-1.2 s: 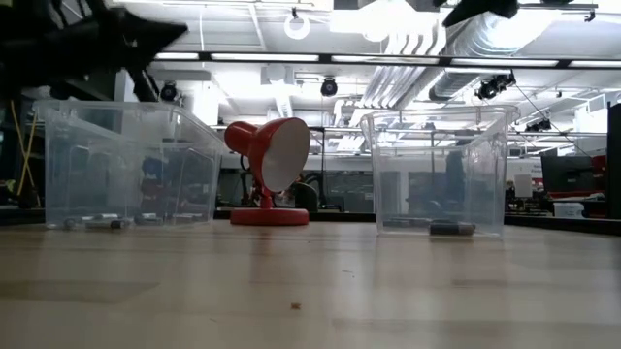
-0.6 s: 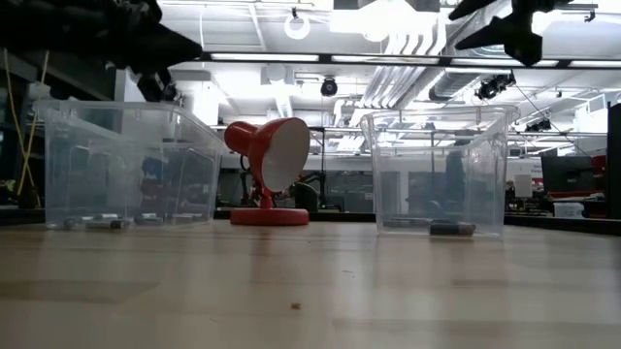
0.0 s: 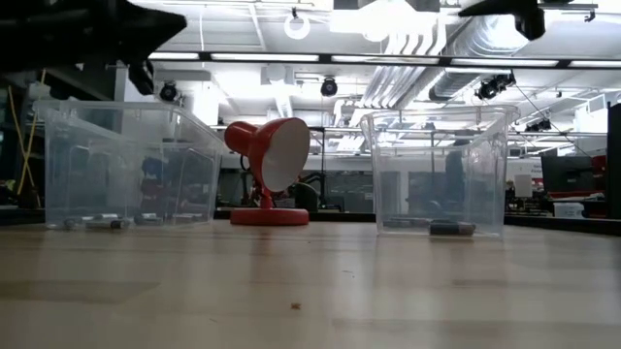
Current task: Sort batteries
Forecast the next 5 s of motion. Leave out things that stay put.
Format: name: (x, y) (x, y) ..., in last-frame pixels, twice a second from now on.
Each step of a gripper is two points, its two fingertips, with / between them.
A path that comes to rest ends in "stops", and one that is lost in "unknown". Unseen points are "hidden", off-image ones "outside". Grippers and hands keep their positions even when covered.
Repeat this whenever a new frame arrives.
robot's left gripper: (187, 20)/(187, 20) (174, 54)/(174, 54) stops
robot's right gripper: outside/(457, 15) outside/(455, 11) (461, 49)/(461, 51) (481, 70)/(481, 70) (478, 117)/(478, 117) stops

